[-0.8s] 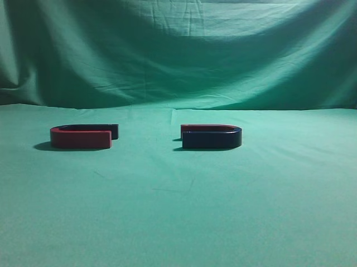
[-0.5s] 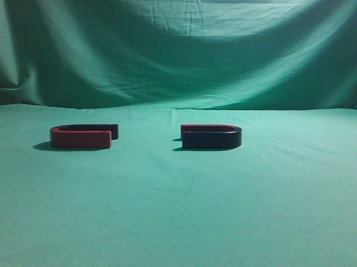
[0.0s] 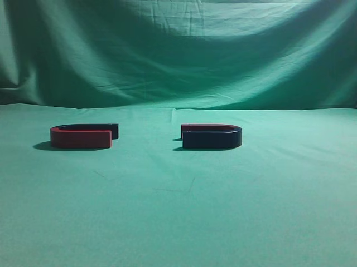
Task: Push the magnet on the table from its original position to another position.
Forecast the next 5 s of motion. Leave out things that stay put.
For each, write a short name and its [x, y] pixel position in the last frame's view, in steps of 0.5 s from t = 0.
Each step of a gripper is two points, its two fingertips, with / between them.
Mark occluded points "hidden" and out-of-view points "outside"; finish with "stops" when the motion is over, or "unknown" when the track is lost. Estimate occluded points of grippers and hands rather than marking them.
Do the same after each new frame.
red and blue horseshoe magnet: [211, 136] [211, 136] [211, 136] [211, 136] [211, 136] [211, 136] [211, 136] [206, 136] [187, 136] [180, 137] [175, 137]
robot's right gripper: outside outside outside outside [314, 44]/[314, 44] [264, 97]/[264, 97] [264, 128]/[264, 128] [251, 139]/[251, 139] [219, 130]/[219, 130] [222, 136]/[222, 136] [219, 138]/[219, 138]

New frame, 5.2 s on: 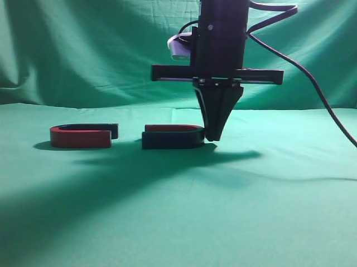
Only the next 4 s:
red and blue horseshoe magnet: [173, 137] [156, 136] [146, 136] stops
robot's right gripper: [210, 138]/[210, 138] [195, 135]/[195, 135] [189, 133]/[189, 133] [220, 96]/[220, 96] outside outside stops

